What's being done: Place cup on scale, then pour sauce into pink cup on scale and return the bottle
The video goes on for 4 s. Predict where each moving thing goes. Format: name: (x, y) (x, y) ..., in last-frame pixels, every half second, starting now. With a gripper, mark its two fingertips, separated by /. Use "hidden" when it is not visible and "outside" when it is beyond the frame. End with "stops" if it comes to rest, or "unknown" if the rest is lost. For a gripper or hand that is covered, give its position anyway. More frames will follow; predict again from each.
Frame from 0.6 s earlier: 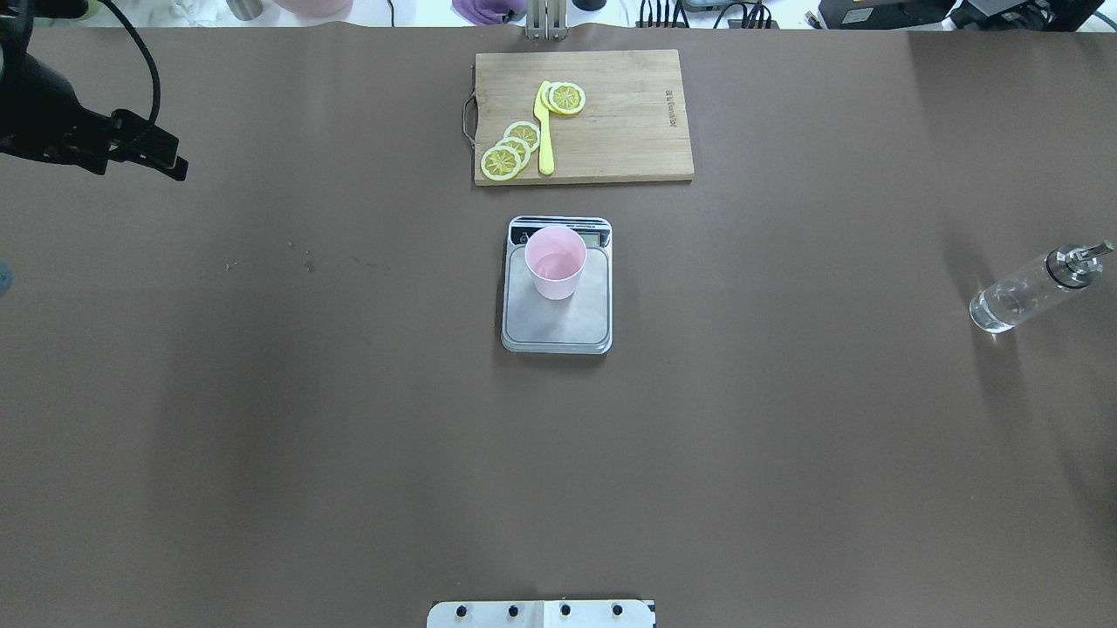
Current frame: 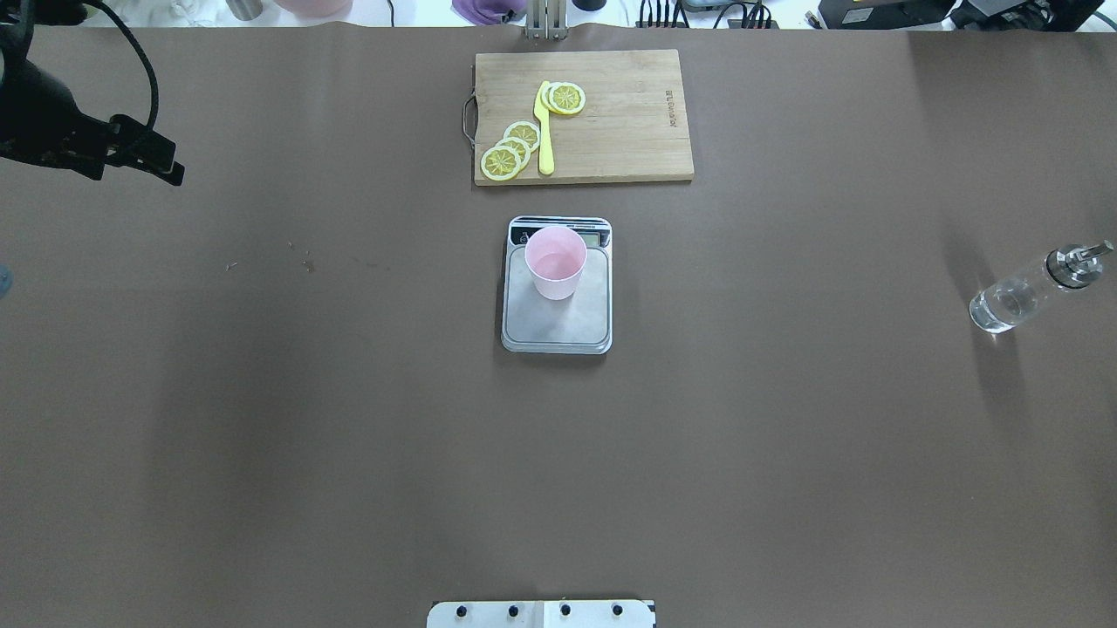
robot's left gripper: (101, 172)/(176, 178) (90, 176)/(166, 180) (71, 189)/(149, 191) (61, 200)/(139, 202) (38, 214)/(117, 215) outside/(63, 208) outside outside outside

